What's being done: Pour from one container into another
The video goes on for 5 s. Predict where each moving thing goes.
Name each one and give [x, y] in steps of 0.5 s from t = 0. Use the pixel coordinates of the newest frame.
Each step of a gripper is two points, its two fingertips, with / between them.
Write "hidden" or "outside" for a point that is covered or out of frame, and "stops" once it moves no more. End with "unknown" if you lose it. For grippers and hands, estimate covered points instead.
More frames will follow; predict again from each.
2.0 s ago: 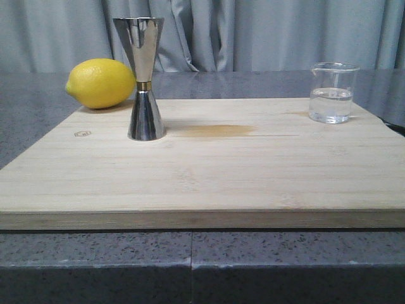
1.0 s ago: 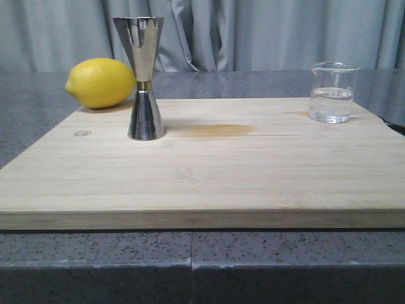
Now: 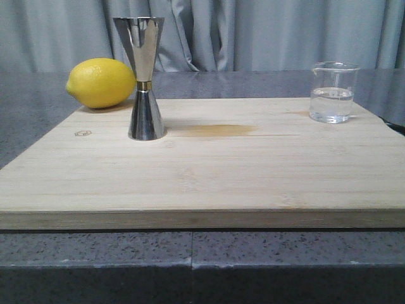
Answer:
robot's left gripper: outside outside outside outside outside outside [64, 40]/[68, 36] [112, 67]/[118, 72] [166, 88]/[173, 98] [167, 91]/[173, 99] [169, 92]/[171, 95]

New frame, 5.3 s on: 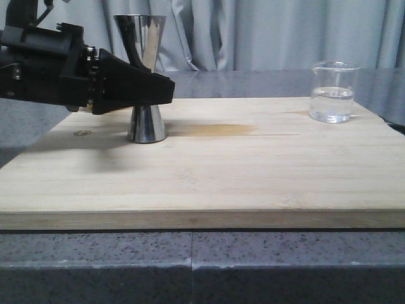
steel double-cone jigger: [144, 78] [145, 73] [147, 67] [148, 65] [148, 65] [148, 65] [148, 65] [148, 65] [148, 65] [148, 65] [150, 62]
small glass beaker: [333, 92] [333, 92] [333, 92] [333, 92] [333, 92] [333, 92] [333, 92] [332, 92] [331, 90] [331, 89] [340, 56]
robot's left gripper: [169, 91]/[171, 93] [172, 76]/[174, 79] stops
robot's right gripper: outside outside outside outside outside [369, 28]/outside [323, 80]/[370, 74] [296, 92]/[339, 86] [292, 101]/[329, 95] [298, 99]/[324, 95] [312, 57]/[340, 54]

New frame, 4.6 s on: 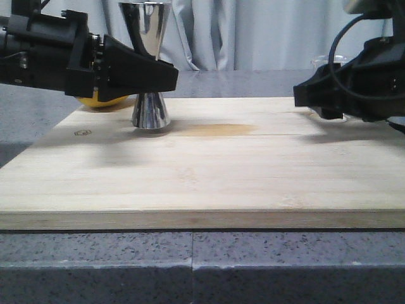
steel double-cone jigger: [148, 65] [150, 62] [183, 46] [206, 37] [213, 38] [217, 39] stops
small glass beaker: [330, 89] [342, 48] [345, 13] hidden hidden hidden hidden hidden hidden hidden hidden
robot's left gripper: [172, 76]/[174, 79] [172, 76]/[174, 79] [216, 52]/[219, 55] [236, 42]/[239, 44] [246, 44]/[249, 46] [247, 45]/[250, 47] [247, 45]/[250, 47] [247, 45]/[250, 47] [246, 49]/[249, 51] [246, 51]/[249, 53] [247, 48]/[250, 50]
robot's right gripper: [299, 93]/[325, 89] [313, 51]/[342, 47] [311, 26]/[338, 18] outside outside outside outside outside outside outside outside

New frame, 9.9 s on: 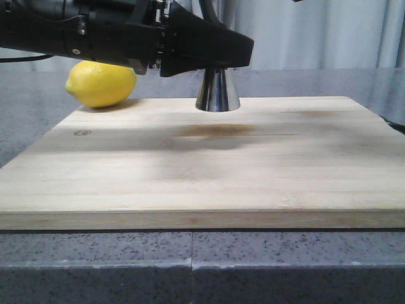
steel double-cone jigger: [217, 42] [217, 42] [217, 42] [217, 42] [217, 42] [217, 42] [217, 42] [213, 54] [208, 66] [204, 78] [206, 79]
small glass beaker: hidden hidden [361, 37] [343, 80] [337, 92] stops
robot's left gripper: [247, 49]/[249, 51] [247, 49]/[249, 51] [247, 49]/[249, 51] [247, 49]/[249, 51] [247, 49]/[249, 51] [247, 49]/[249, 51] [247, 49]/[249, 51] [247, 49]/[249, 51] [238, 49]/[241, 51] [229, 90]/[231, 93] [231, 90]/[233, 93]
robot's right gripper: outside outside [329, 34]/[358, 28] [307, 89]/[333, 85] [303, 98]/[328, 96] [299, 78]/[340, 75] [342, 12]/[391, 7] outside stops

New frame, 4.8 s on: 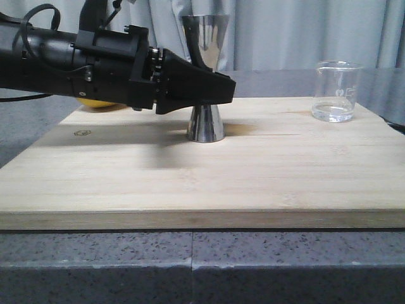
robot's left gripper: [231, 90]/[233, 93] [228, 93]/[234, 101] [213, 74]/[221, 84] [132, 63]/[138, 74] outside outside outside outside outside outside outside

